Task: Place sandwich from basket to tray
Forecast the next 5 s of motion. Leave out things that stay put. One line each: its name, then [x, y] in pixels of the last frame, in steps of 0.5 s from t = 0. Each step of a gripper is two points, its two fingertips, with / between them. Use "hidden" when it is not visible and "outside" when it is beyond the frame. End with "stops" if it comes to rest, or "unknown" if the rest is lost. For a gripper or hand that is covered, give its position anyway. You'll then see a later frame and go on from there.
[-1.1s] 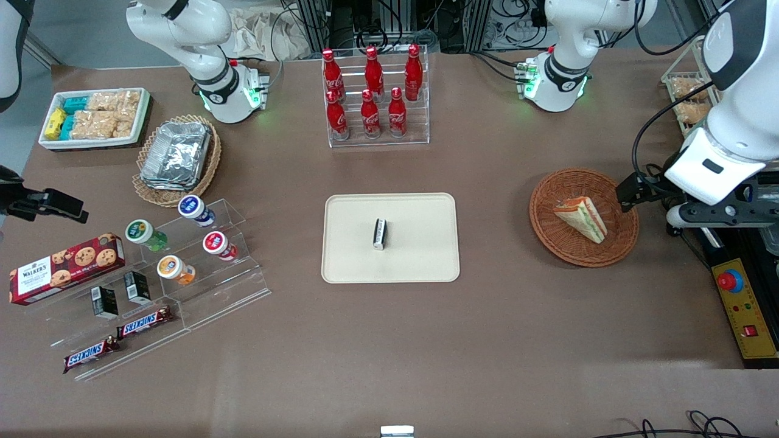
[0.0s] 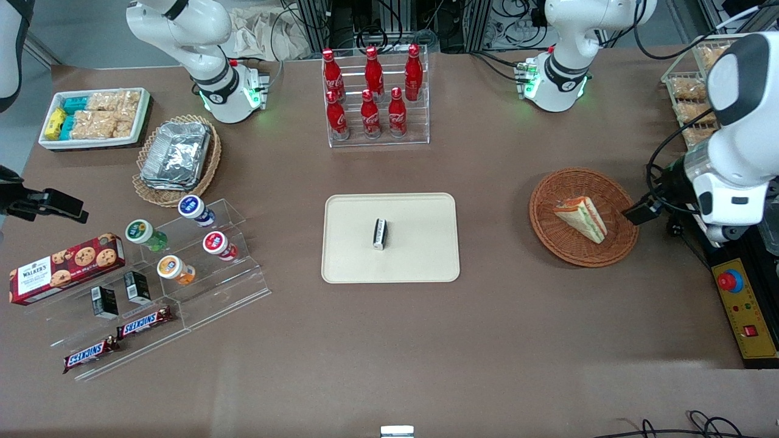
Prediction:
triangular sandwich: [583, 218] [583, 218] [583, 218] [583, 218] [583, 218] [590, 217] [601, 216] [631, 209] [598, 214] [510, 234] [453, 248]
gripper: [628, 217]/[656, 187] [601, 216]/[622, 190] [586, 220]/[604, 197] [575, 217]/[594, 197] [570, 220]/[586, 204] [574, 218]/[581, 211] [584, 215]/[590, 210] [621, 197]/[629, 192] [598, 202]/[610, 201] [498, 209]/[510, 210] [435, 233]/[445, 234]

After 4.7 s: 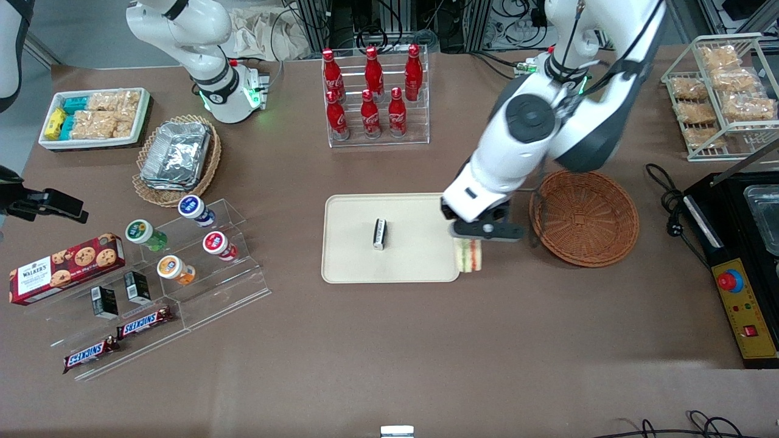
triangular sandwich: [469, 245] [439, 251] [435, 252] [433, 251] stops
gripper: [459, 224]/[469, 225] [428, 238]/[438, 240] [428, 241]/[437, 242] [428, 246]/[436, 246] [422, 239]/[430, 239] [418, 237]/[440, 238] [426, 243]/[458, 242] [424, 245]/[458, 243] [473, 247]/[516, 248] [561, 236]/[612, 238] [619, 224]/[668, 223]

